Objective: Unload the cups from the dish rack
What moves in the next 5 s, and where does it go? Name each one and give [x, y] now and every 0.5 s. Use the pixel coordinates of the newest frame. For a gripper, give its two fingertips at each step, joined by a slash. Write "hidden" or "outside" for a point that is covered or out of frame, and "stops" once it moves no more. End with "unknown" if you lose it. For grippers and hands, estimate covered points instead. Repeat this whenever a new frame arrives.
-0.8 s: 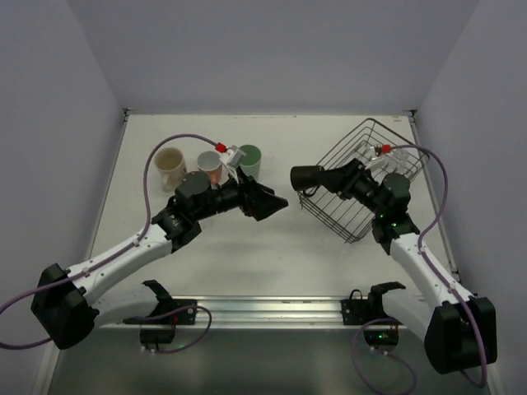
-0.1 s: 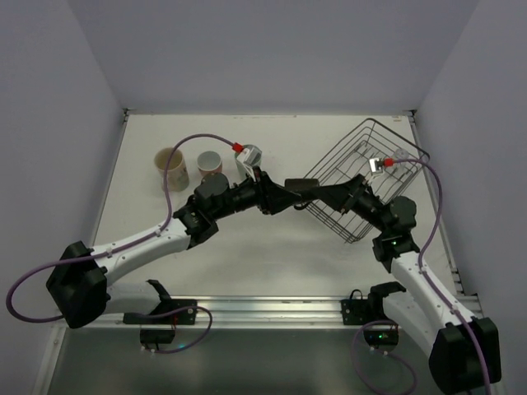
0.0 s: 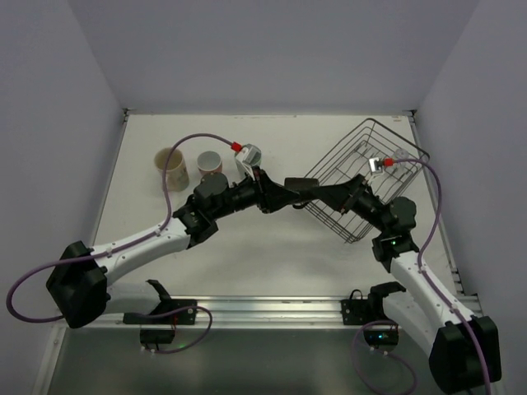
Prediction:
dark brown mug: [301, 190] [273, 201] [241, 217] [241, 212] stops
clear glass cup: [398, 160] [398, 160] [398, 160] [398, 160] [398, 160] hidden [398, 160] [398, 160] [397, 160] [391, 140] [356, 142]
robot's left gripper: [296, 193]/[299, 195] [288, 194]/[288, 194] [248, 223]/[248, 223] [252, 217]/[252, 217] [241, 208]/[257, 220] [234, 169]/[263, 183] [202, 188]/[230, 205] [201, 191]/[229, 208] [202, 191]/[230, 208] [207, 190]/[234, 206] [246, 186]/[265, 203]
robot's right gripper: [310, 188]/[312, 189] [306, 193]/[309, 194] [319, 196]/[335, 195] [318, 201]/[335, 202] [319, 200]/[337, 201] [351, 167]/[370, 175] [396, 137]/[417, 150] [394, 138]/[414, 149] [394, 151]/[411, 159] [397, 135]/[410, 143] [348, 144]/[356, 150]

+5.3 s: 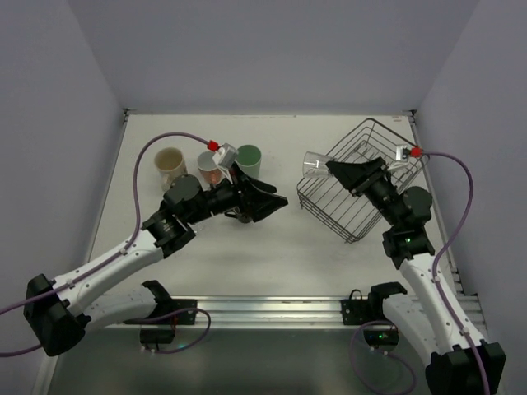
clear glass cup: [318, 165] [308, 182] [304, 183] [282, 181] [235, 190] [193, 211] [192, 215] [197, 219] stops
robot's left gripper: [276, 188]/[287, 199] [293, 181]/[300, 188] [297, 183]/[299, 185] [288, 183]/[288, 183] [221, 193]/[222, 193] [194, 198]/[194, 198] [200, 210]/[200, 210] [191, 213]/[205, 215] [180, 174]/[209, 174] [161, 147]/[195, 150] [141, 176]/[174, 179]
robot's right gripper: [328, 162]/[332, 165] [319, 179]/[320, 180] [315, 182]/[315, 183] [302, 184]/[304, 187] [301, 182]/[309, 183] [302, 185]/[312, 185] [304, 188]/[313, 187] [304, 189]/[313, 188] [300, 189]/[310, 190] [325, 194]/[340, 185] [374, 211]/[396, 207]

